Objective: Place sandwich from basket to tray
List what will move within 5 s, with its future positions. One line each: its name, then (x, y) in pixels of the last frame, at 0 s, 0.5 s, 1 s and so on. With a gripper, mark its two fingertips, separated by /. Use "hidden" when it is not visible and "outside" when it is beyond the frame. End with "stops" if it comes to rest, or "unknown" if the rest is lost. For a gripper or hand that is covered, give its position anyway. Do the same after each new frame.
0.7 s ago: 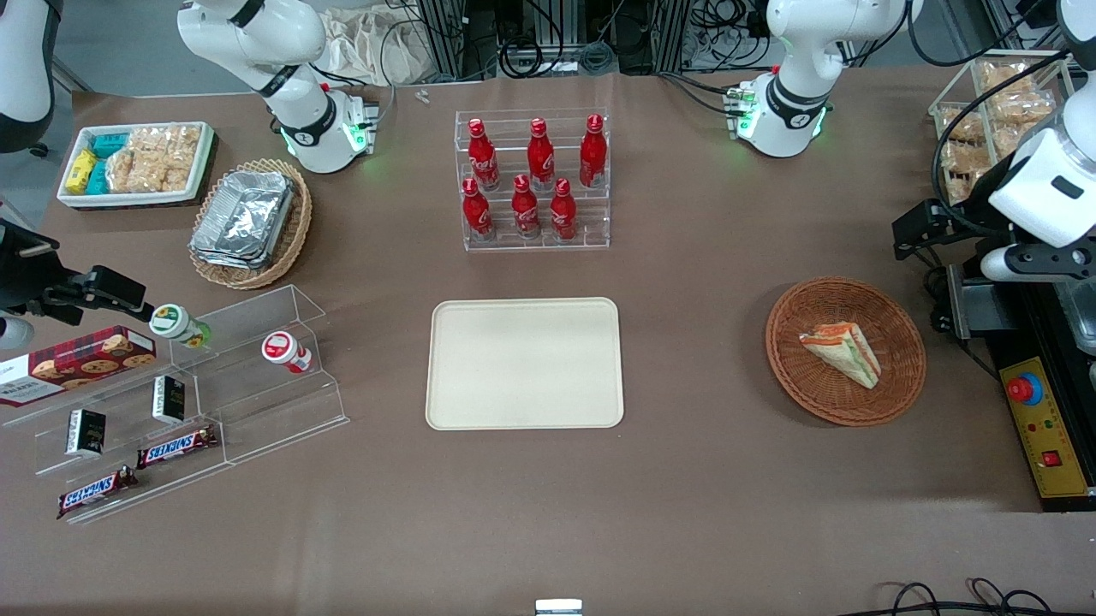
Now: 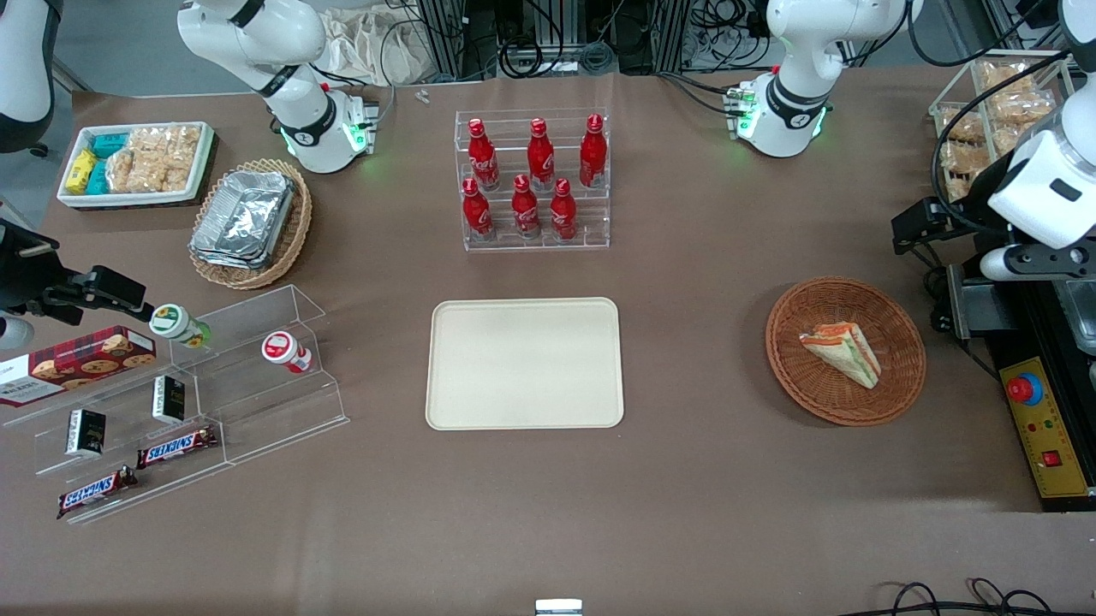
triangular sandwich: (844, 352) (844, 352) (844, 352) (844, 352) (844, 352) (845, 352) (860, 337) (802, 313) (682, 315) (599, 339) (599, 361)
gripper: (895, 251)/(967, 249) (899, 270)/(962, 247) (885, 320)/(937, 290) (858, 350)/(894, 313) (839, 357)/(867, 321) (830, 358)/(853, 330) (855, 339)/(867, 327) (797, 303)/(808, 298) (669, 295)/(681, 294) (592, 319)/(603, 320) (591, 344)/(601, 345)

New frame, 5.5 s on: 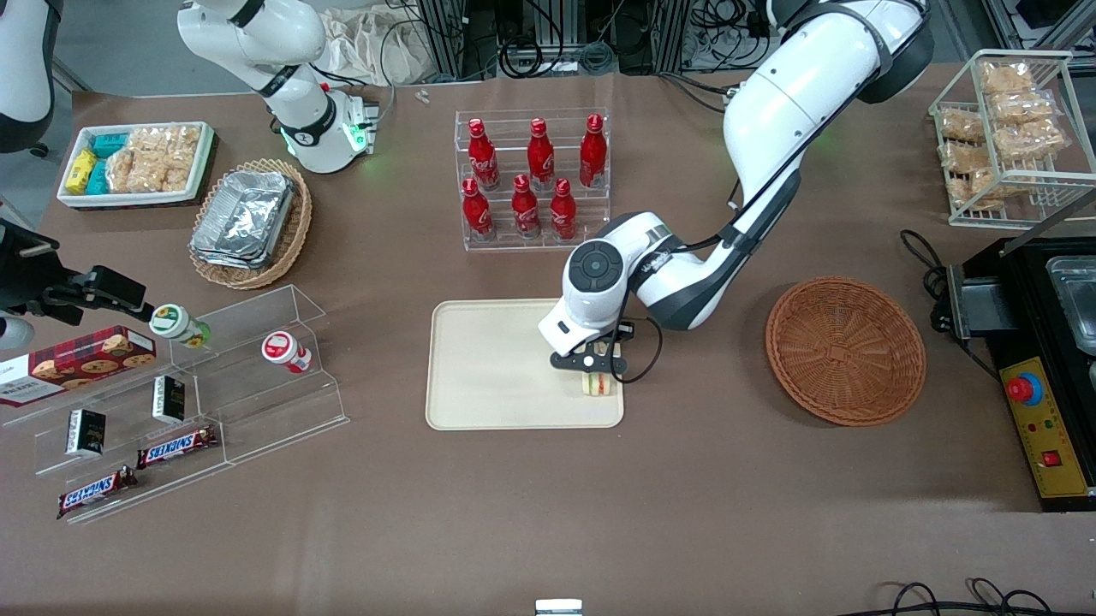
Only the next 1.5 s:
gripper: (585, 343)/(600, 344) (571, 340)/(615, 344) (593, 329)/(645, 329) (684, 332)/(746, 324)

